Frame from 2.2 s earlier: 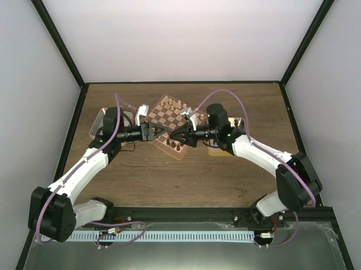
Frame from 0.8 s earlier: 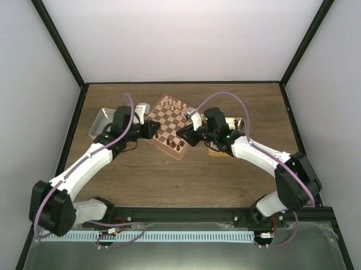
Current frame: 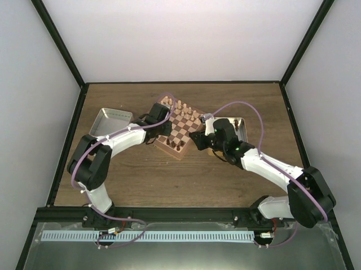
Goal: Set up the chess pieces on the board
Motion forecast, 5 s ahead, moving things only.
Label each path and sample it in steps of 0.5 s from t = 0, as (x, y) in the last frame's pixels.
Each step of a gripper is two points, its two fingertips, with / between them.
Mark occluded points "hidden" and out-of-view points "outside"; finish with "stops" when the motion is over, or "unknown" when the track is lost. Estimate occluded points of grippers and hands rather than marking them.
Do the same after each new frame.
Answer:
robot's left gripper: (165, 125)/(166, 125) (162, 124)/(164, 125) (160, 127)/(162, 127) (159, 128)/(163, 128) (160, 124)/(165, 125) (155, 113)/(163, 113) (159, 122)/(168, 123) (168, 122)/(172, 124) (170, 121)/(174, 123) (171, 123)/(173, 124) (170, 126)/(172, 127)
robot's right gripper: (190, 135)/(192, 134) (189, 136)/(192, 135) (189, 136)/(192, 135) (189, 137)/(191, 136) (189, 137)/(191, 136) (185, 133)/(187, 133) (171, 120)/(173, 121) (169, 118)/(170, 120) (170, 118)/(171, 120) (171, 119)/(171, 121) (171, 121)/(172, 123)

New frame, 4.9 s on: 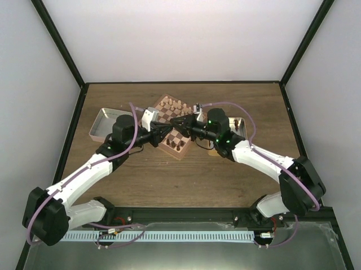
small dark chess piece: hidden (171, 125) (174, 128) (176, 132) (176, 132) (178, 123) (177, 120) (177, 120) (178, 121) hidden (141, 127)
robot's left gripper: (170, 125)/(172, 126) (170, 125)/(171, 126) (173, 132)/(174, 134) (174, 134)/(175, 136) (175, 134)/(175, 135) (168, 122)/(175, 129) (173, 120)/(177, 122) (176, 120)/(177, 121) (171, 120)/(172, 120) (138, 131)/(140, 131) (138, 126)/(141, 126)
robot's right gripper: (171, 121)/(171, 123) (171, 121)/(175, 125) (174, 122)/(178, 124) (175, 128)/(177, 128) (175, 129)/(176, 129) (179, 122)/(179, 124) (179, 118)/(179, 121) (179, 119)/(179, 121) (180, 116)/(183, 124) (194, 123)/(199, 131) (197, 126)/(203, 133)

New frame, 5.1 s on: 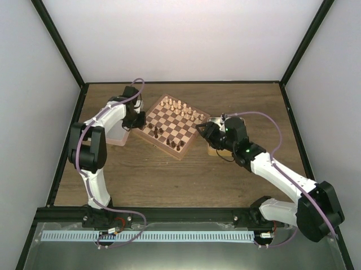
dark brown chess piece: hidden hidden hidden hidden (211, 135) (211, 135) (211, 135) (215, 134) (222, 138) (225, 146) hidden
robot's left gripper: (138, 126)/(141, 125) (138, 127)/(141, 127) (139, 126)/(141, 126) (138, 125)/(142, 125) (132, 117)/(139, 116) (127, 112)/(136, 112) (127, 112)/(136, 111) (128, 111)/(137, 111) (140, 109)/(149, 110) (179, 124)/(186, 126) (199, 129)/(206, 134)
robot's right gripper: (197, 126)/(203, 133) (200, 125)/(206, 132) (200, 126)/(206, 133) (200, 127)/(207, 134) (209, 124)/(218, 129) (215, 125)/(222, 127) (213, 130)/(218, 131) (219, 131)/(222, 131) (223, 117)/(225, 119) (220, 124)/(221, 126) (215, 128)/(215, 131)

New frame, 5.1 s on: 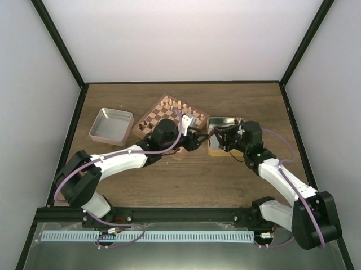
tall dark chess piece: (211, 134) (211, 133) (211, 133) (211, 133) hidden hidden hidden hidden hidden (162, 141) (162, 141)
robot's left gripper: (201, 130)/(208, 135) (206, 134)/(214, 140) (206, 134)/(212, 138) (208, 134)/(211, 137) (203, 136)/(205, 138) (171, 129)/(173, 130) (160, 135)/(162, 136) stops
robot's right gripper: (215, 128)/(215, 131) (215, 127)/(215, 130) (215, 127)/(214, 130) (214, 128)/(214, 131) (218, 128)/(218, 131) (229, 126)/(230, 129) (229, 129)/(230, 131) stops

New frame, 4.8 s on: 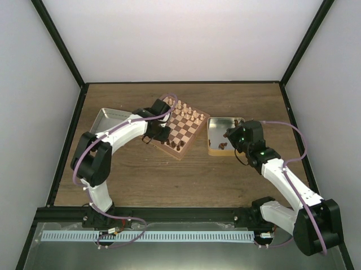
dark brown chess piece: (226, 134) (226, 134) (226, 134) (226, 134) (226, 134) (225, 134) (214, 132) (191, 124) (179, 122) (180, 123) (179, 127)
robot's left gripper: (159, 136)/(164, 137) (161, 136)/(163, 137) (161, 133)/(163, 133) (161, 133)/(163, 134) (161, 135)/(162, 135) (160, 133)/(165, 135) (157, 116)/(167, 118) (169, 125)/(177, 127) (179, 127)/(183, 129) (182, 127)/(183, 128) (179, 129)/(180, 131)
robot's right gripper: (229, 130)/(230, 132) (229, 130)/(230, 132) (229, 130)/(230, 132) (229, 130)/(230, 132) (228, 130)/(230, 132) (228, 130)/(229, 132) (218, 128)/(220, 130) (190, 119)/(192, 120) (177, 117)/(179, 118) (178, 119)/(179, 120) (176, 114)/(183, 113)

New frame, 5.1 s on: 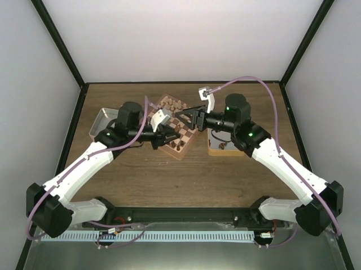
dark brown chess piece: (178, 128) (175, 138) (175, 138) (174, 136) (170, 129) hidden hidden hidden hidden hidden hidden
robot's left gripper: (178, 133)/(180, 135) (178, 140)/(178, 142) (177, 140)/(178, 143) (176, 136)/(178, 143) (146, 121)/(158, 134) (117, 108)/(135, 117) stops
robot's right gripper: (176, 115)/(183, 112) (177, 132)/(181, 126) (175, 134)/(177, 131) (175, 134)/(176, 132) (164, 127)/(166, 126) (142, 128)/(144, 126) (142, 130)/(145, 128) (142, 130)/(145, 128) (142, 131)/(147, 127) (141, 130)/(147, 125) (141, 121)/(148, 116)

